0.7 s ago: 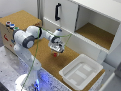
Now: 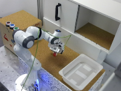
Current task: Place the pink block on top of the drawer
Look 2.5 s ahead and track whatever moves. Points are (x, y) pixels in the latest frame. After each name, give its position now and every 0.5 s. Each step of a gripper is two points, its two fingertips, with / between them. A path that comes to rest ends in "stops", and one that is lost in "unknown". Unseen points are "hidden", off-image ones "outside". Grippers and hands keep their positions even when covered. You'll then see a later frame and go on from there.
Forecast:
pink block: (55, 54) (54, 50) (46, 40) (39, 31) hidden hidden
gripper: (57, 53)/(55, 52) (56, 48)/(54, 47) (48, 38)/(46, 37) (41, 28)/(38, 29) (35, 21)/(33, 22) (30, 21)/(28, 22)

